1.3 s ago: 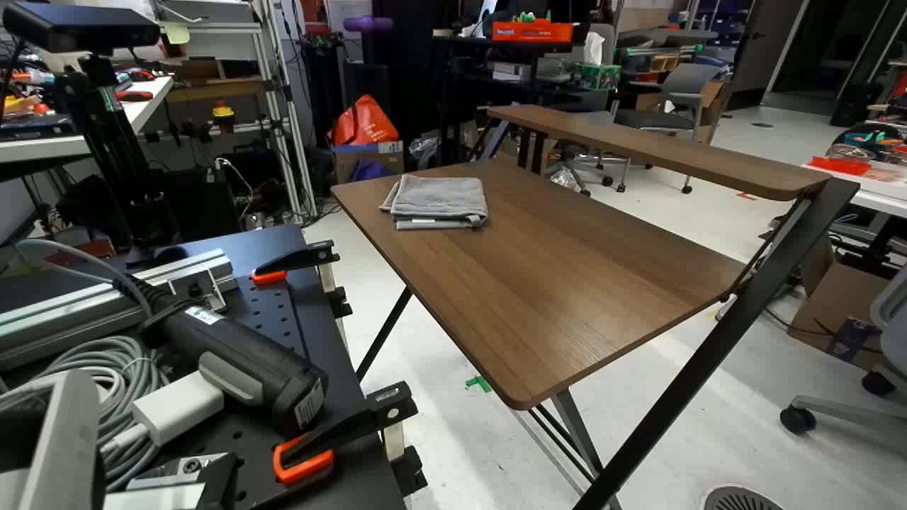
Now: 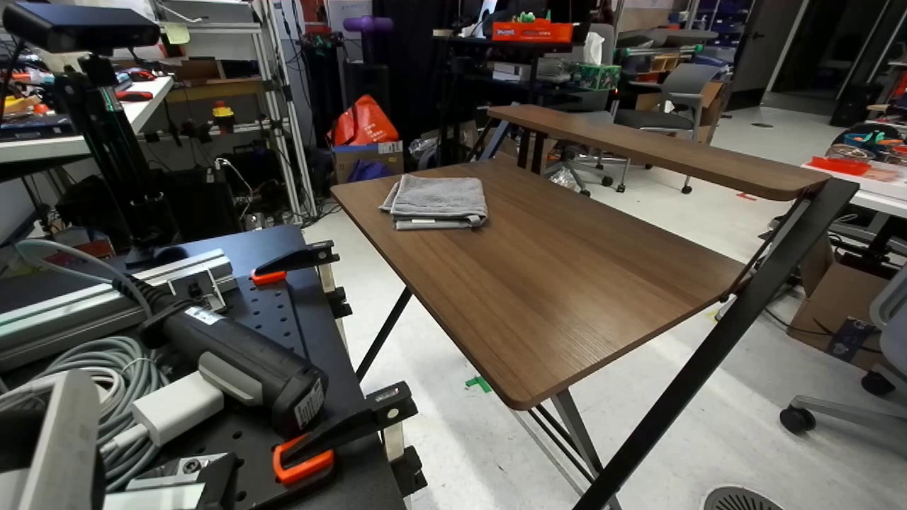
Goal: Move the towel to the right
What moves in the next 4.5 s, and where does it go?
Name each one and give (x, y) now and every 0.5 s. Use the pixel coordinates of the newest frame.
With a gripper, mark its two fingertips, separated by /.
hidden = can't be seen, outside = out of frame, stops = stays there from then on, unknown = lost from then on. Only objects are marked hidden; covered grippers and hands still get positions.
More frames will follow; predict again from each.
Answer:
folded gray towel: (435, 201) (435, 201) (435, 201) (435, 201) (435, 201) (436, 201) (447, 206) (491, 232) (536, 258) (565, 275)
gripper: outside outside (529, 59)/(461, 65) (493, 111)/(439, 108) (480, 178)/(433, 168) (475, 207)/(430, 198) (482, 216)/(436, 207) (519, 235)/(469, 226) (585, 280)/(525, 263) (621, 306)/(555, 283)

